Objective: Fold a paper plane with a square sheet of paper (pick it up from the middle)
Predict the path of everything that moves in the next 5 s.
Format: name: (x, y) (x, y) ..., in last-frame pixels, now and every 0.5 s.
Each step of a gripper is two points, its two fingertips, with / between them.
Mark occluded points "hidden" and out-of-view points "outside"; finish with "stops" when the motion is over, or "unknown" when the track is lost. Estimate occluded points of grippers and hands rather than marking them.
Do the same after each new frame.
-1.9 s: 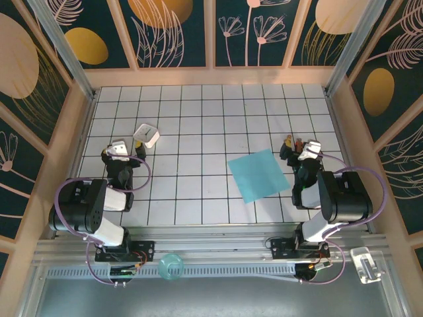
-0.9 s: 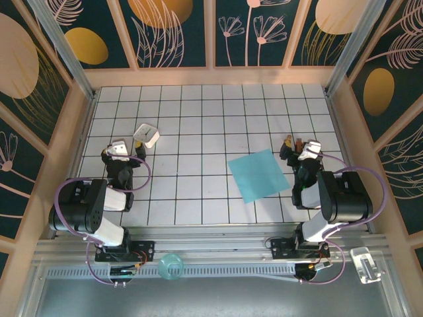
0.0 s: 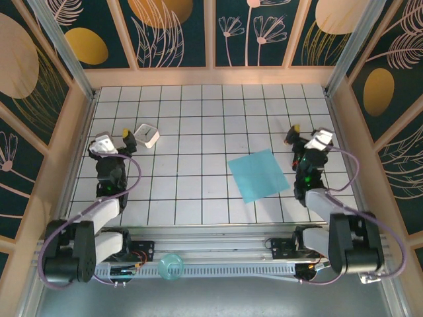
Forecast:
light blue paper sheet: (258, 175) (258, 175) (250, 173) (219, 167) (205, 164) (205, 164) (205, 164) (205, 164) (210, 165) (213, 166) (214, 170)
robot's left gripper: (99, 138)/(123, 130) (145, 131)/(166, 129) (153, 141)/(173, 138) (151, 145)/(171, 141) (184, 149)/(205, 154) (191, 153)/(208, 164) (194, 157)/(210, 170) (195, 157)/(210, 170) (201, 159)/(210, 166) (216, 154)/(219, 153) (210, 171)/(213, 168)
robot's right gripper: (298, 127)/(322, 136) (249, 151)/(267, 154) (246, 169)/(260, 171) (199, 160)/(212, 159) (239, 139)/(259, 142) (245, 150)/(265, 154) (247, 151)/(267, 154) (247, 151)/(267, 154) (246, 151)/(266, 154) (250, 146)/(271, 149) (226, 160)/(239, 161)

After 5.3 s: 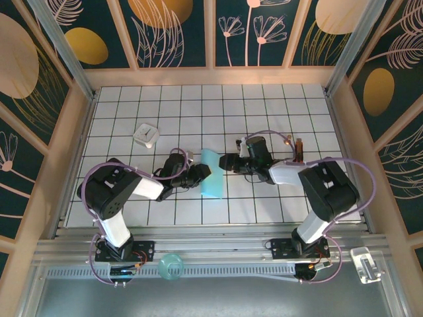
robot's left gripper: (207, 175)/(211, 172) (207, 176)/(216, 171) (205, 175)/(217, 171) (200, 173)/(207, 171) (199, 173)/(202, 172) (199, 173)/(202, 172) (213, 180)/(214, 179) (212, 179)/(215, 179) (204, 174)/(216, 173) (208, 169)/(214, 169) (208, 169)/(213, 169)
robot's right gripper: (219, 163)/(228, 165) (215, 162)/(221, 164) (215, 161)/(219, 163) (214, 162)/(218, 163) (217, 155)/(224, 157) (218, 158)/(226, 160) (224, 160)/(231, 161) (222, 166)/(227, 167) (222, 165)/(226, 166) (221, 164)/(225, 165) (225, 160)/(230, 161)

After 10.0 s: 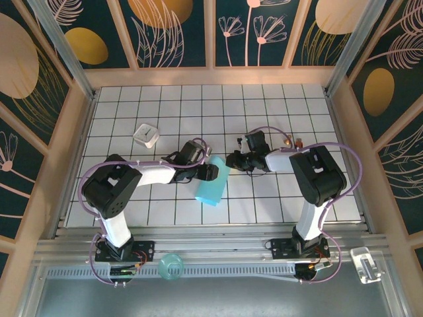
robot's left gripper: (204, 170)/(215, 172) (202, 175)/(210, 176) (202, 176)/(206, 176) (202, 176)/(206, 176) (202, 176)/(206, 176) (202, 176)/(208, 176) (202, 176)/(211, 177) (202, 178)/(207, 179) stops

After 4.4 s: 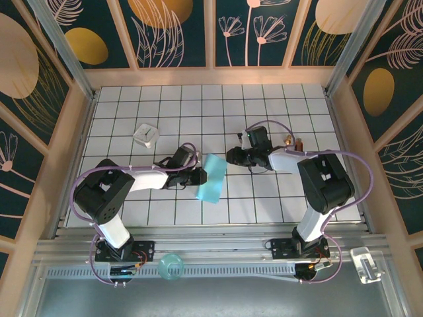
robot's left gripper: (203, 179)/(206, 179) (203, 179)/(206, 179) (203, 180)/(207, 180) (199, 186)/(210, 187) (202, 191)/(207, 192) stops
robot's right gripper: (227, 159)/(231, 159) (222, 167)/(225, 168) (222, 167)/(225, 167) (222, 167)/(225, 167) (222, 167)/(225, 167) (222, 167)/(225, 167) (222, 167)/(225, 167) (221, 166)/(225, 167) (221, 166)/(225, 167) (221, 166)/(224, 167) (232, 156)/(235, 157)

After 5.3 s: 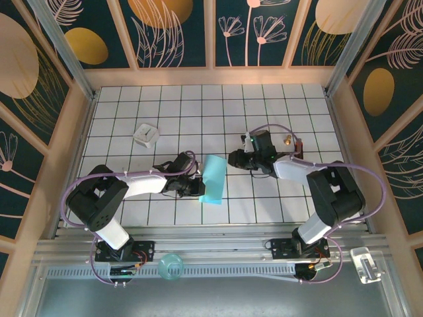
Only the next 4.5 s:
robot's left gripper: (202, 192)/(204, 192) (202, 192)/(204, 192) (202, 192)/(204, 192) (202, 192)/(204, 192) (199, 187)/(208, 187) (212, 184)/(215, 183) (203, 193)/(205, 193) (202, 193)/(204, 193) (203, 196)/(205, 196) (198, 197)/(199, 197)
robot's right gripper: (229, 160)/(232, 161) (217, 173)/(218, 173) (218, 178)/(218, 178) stops

